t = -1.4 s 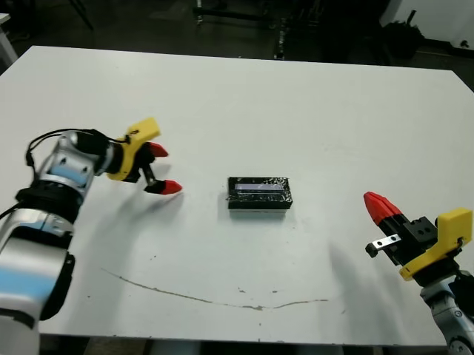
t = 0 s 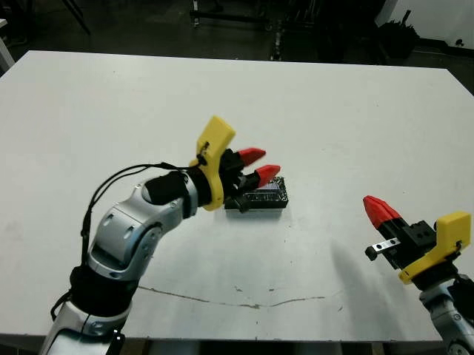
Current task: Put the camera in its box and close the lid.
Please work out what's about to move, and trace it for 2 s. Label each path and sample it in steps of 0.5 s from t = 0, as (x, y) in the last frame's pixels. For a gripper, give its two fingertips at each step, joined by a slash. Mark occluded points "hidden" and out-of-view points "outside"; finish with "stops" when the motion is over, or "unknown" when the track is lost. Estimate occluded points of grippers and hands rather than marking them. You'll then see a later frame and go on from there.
left gripper: (266, 152)/(281, 168) (265, 181)/(270, 187) (263, 191)/(264, 194) (259, 189)/(259, 192) (231, 152)/(233, 155)

